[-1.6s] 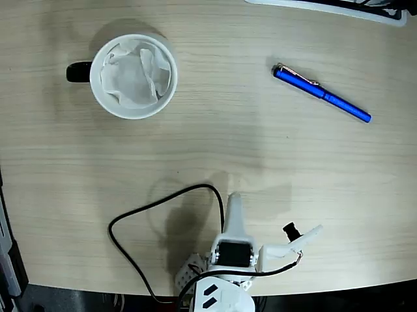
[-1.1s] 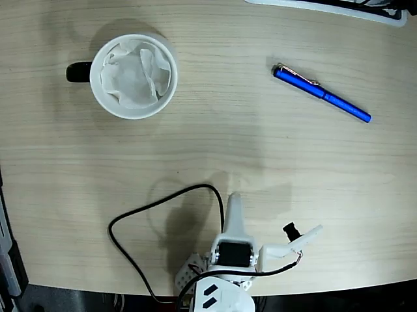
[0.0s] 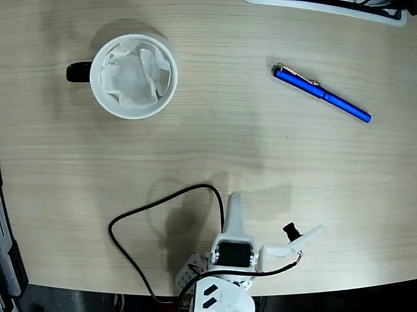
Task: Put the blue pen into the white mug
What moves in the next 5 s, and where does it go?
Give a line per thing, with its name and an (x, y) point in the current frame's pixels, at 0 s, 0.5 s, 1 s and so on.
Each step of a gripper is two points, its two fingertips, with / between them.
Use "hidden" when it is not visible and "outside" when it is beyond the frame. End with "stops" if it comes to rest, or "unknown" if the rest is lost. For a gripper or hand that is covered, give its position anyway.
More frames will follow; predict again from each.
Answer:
gripper: (234, 197)/(234, 197) (235, 197)/(235, 197) (242, 192)/(242, 192) (253, 183)/(254, 181) (277, 145)/(280, 140) (300, 111)/(317, 92) (296, 102)/(315, 82) (296, 96)/(314, 76) (291, 91)/(301, 81) (293, 90)/(297, 85) (296, 88)/(302, 83)

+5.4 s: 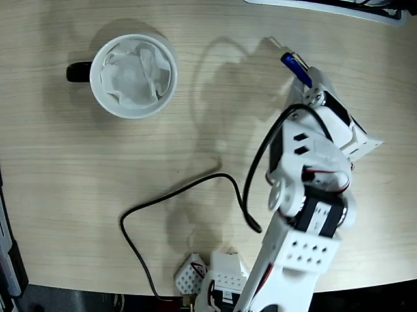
blue pen: (324, 96) (254, 87) (141, 105) (91, 123) (90, 117) (104, 93) (111, 68) stops
gripper: (301, 78)/(308, 73) (227, 71)/(235, 67) (98, 114)/(103, 110) (35, 151)/(39, 149) (59, 135)/(63, 132) (73, 115)/(81, 110) (81, 126)/(88, 120) (197, 146)/(197, 146) (249, 170)/(249, 170) (240, 183)/(240, 183) (229, 193)/(229, 193)

